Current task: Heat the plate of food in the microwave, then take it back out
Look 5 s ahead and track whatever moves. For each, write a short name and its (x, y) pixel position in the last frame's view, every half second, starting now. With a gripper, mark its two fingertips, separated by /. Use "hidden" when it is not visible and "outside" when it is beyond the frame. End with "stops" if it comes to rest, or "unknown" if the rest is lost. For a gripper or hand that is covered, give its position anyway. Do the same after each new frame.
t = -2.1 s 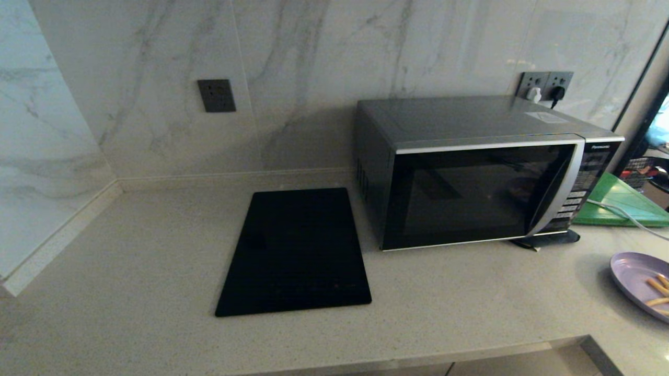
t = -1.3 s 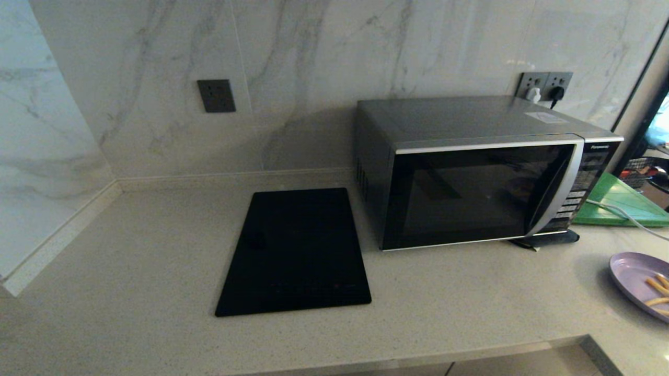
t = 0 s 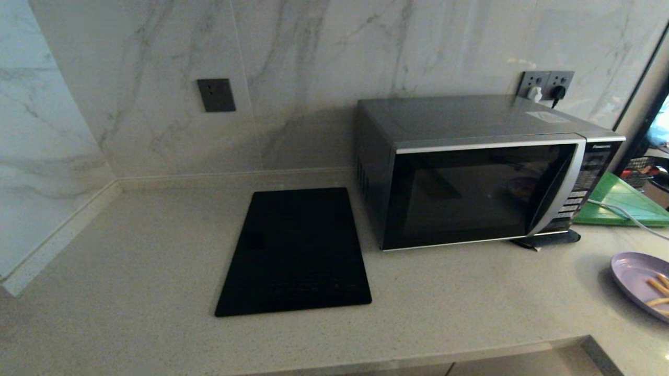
robot's right gripper: outside outside (621, 174)/outside (577, 175)/(644, 193) (566, 180)/(620, 207) (564, 179)/(615, 208) (556, 193)/(601, 224) (553, 195)/(594, 224) (553, 195)/(593, 223) (553, 196)/(593, 223) (563, 202)/(581, 214)

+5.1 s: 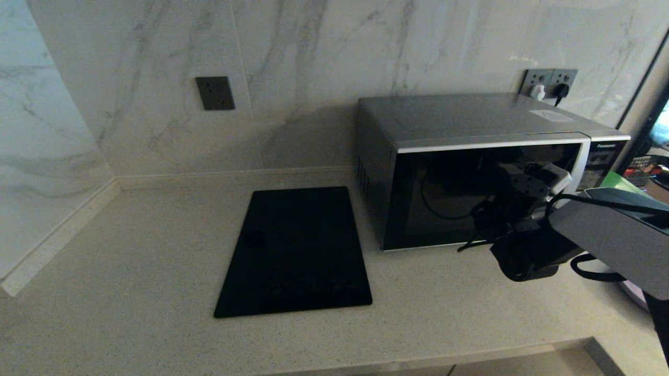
robot's right gripper: (564, 202)/(580, 213) (566, 202)/(581, 213) (569, 207)/(580, 215) (567, 211)/(571, 214) (550, 213)/(552, 214) (558, 189)/(560, 189) outside outside outside outside outside

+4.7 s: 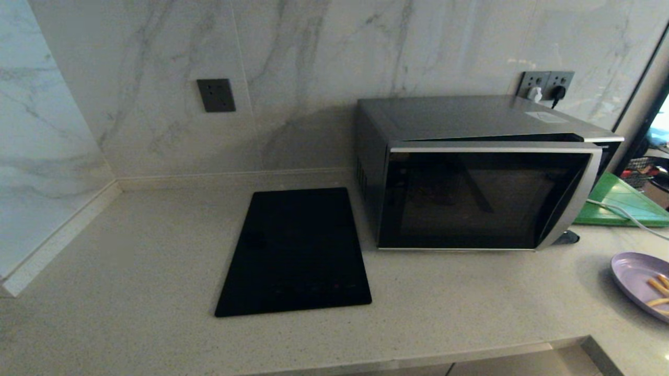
black and silver microwave door: (487, 196) (487, 196) (487, 196) (487, 196) (487, 196) (493, 202) (498, 207) (504, 212) stops
robot's right gripper: outside outside (635, 110)/(636, 111) (585, 122)/(586, 123) (572, 126)/(574, 126) (570, 137)/(571, 137) (586, 145)/(588, 145) (615, 142)/(617, 143) (619, 134)/(621, 134) (597, 157)/(599, 157) (590, 166)/(592, 166)

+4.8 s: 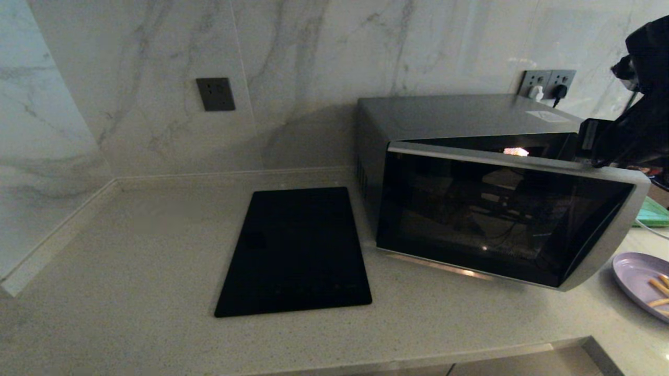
black and silver microwave door: (507, 214) (507, 214) (507, 214) (509, 215) (514, 223) (526, 245) (526, 262) (515, 270) (488, 274) (462, 278) (441, 281)
robot's right gripper: (594, 156)/(595, 157) (594, 180)/(595, 180) (599, 129)/(601, 129) (577, 152)/(578, 152) (597, 167)/(599, 167) (614, 188)/(616, 188) (629, 191)/(631, 192) (586, 221)/(588, 221) (556, 230)/(558, 230) (567, 227)/(569, 227) outside

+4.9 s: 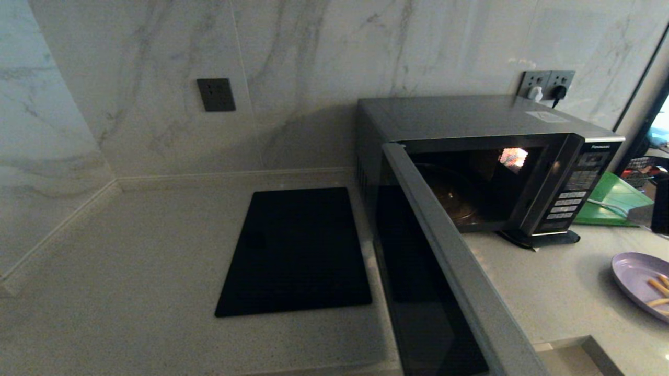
black and silver microwave door: (442, 281) (436, 280) (430, 279) stops
robot's right gripper: (637, 214)/(639, 214) outside outside outside outside outside outside outside outside outside outside

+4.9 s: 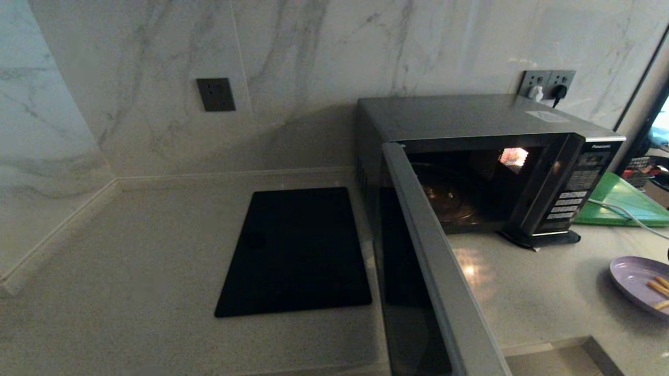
purple plate of fries: (663, 290) (645, 282) (628, 274) (609, 265) (567, 242) (520, 231) (489, 220) (467, 208) (444, 195) (441, 187) (438, 182)
robot's right gripper: outside outside outside outside (622, 259)/(625, 262) (578, 247)/(581, 251) (530, 221)/(533, 224) (499, 205)/(501, 207) (481, 205)/(482, 208) (480, 198)/(481, 200) (475, 193)/(477, 196)

